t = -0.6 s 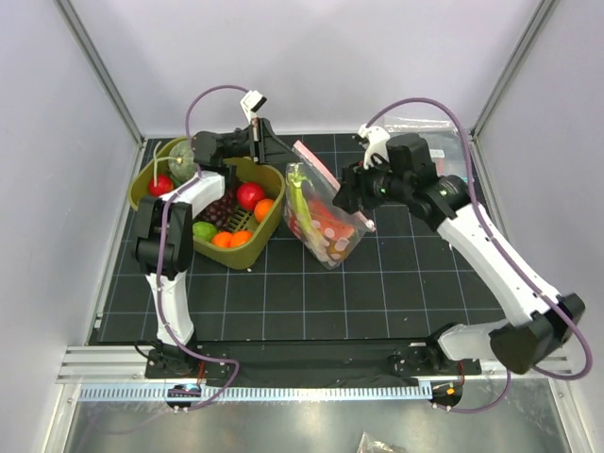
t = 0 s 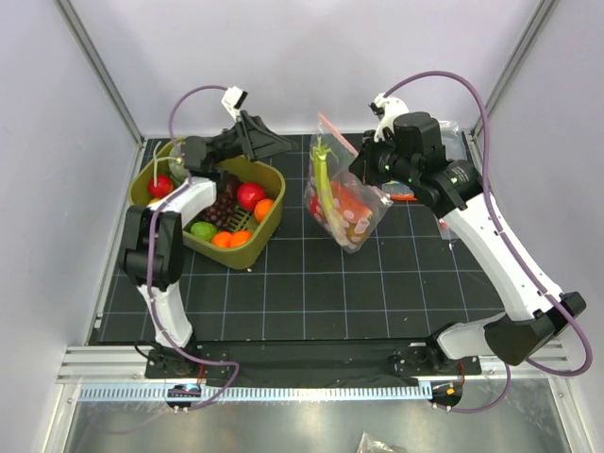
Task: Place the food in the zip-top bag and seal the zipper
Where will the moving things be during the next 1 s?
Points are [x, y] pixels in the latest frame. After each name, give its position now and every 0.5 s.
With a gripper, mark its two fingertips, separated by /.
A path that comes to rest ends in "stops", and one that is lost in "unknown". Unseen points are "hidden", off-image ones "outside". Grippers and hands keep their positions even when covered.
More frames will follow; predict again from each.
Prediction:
clear zip-top bag with pink zipper and food: [343, 192] [308, 201] [310, 199]
robot's left gripper: [297, 145]/[290, 144] [224, 143]/[249, 139] [193, 197]/[222, 179]
robot's right gripper: [351, 168]/[352, 168] [271, 192]/[292, 182] [324, 172]/[363, 169]

